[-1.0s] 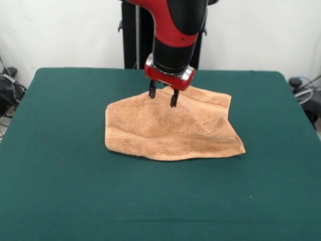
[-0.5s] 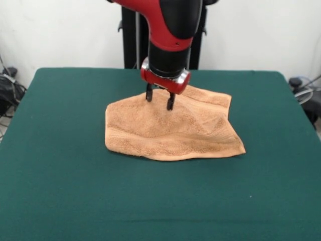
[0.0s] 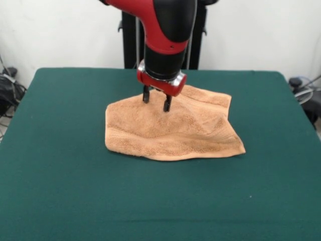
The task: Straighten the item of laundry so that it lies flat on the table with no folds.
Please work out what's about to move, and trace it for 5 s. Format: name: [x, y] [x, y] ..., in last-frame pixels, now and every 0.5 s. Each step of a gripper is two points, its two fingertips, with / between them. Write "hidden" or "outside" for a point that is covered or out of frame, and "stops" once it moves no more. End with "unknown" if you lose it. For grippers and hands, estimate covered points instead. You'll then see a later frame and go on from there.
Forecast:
orange towel: [173, 125] [173, 125] [172, 126] [169, 127] [164, 130] [161, 132] [161, 132] stops
gripper: [165, 110]/[150, 103] [162, 115]/[147, 108] [160, 123]/[145, 117] [157, 130]/[142, 124] [149, 137]/[133, 131] [147, 139]/[132, 133] [151, 139]/[138, 134] [147, 136]/[147, 136] [147, 134]/[147, 134] [147, 142]/[147, 142] [148, 146]/[148, 146]

